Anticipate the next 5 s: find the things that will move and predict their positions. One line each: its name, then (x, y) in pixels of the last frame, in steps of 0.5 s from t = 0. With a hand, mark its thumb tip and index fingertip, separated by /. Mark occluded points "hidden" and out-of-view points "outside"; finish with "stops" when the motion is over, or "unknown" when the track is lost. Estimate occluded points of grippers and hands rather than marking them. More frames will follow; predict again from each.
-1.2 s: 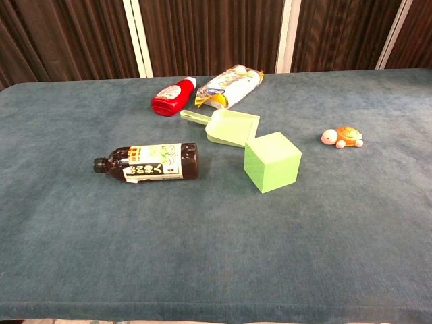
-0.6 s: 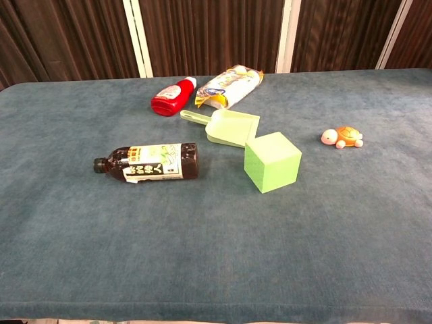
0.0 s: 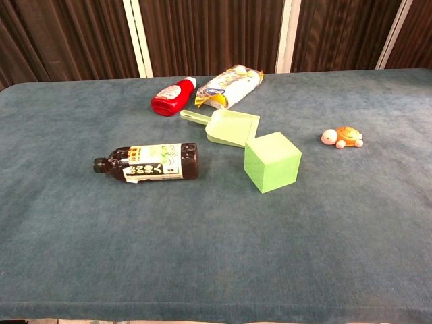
orange toy turtle: (343, 137) (343, 137) (342, 138) (341, 138) (343, 136) (348, 137) (351, 143) (359, 141) (363, 137) (365, 144) (366, 150)
robot hand: outside (392, 140)/(381, 112) (365, 146)/(359, 122) (353, 148)/(352, 132) (353, 138)/(356, 130) (357, 142)/(354, 124) (354, 154)/(345, 122) (347, 148)/(347, 133) (346, 141)/(350, 130) (353, 153)/(352, 138) (372, 153)/(356, 120)

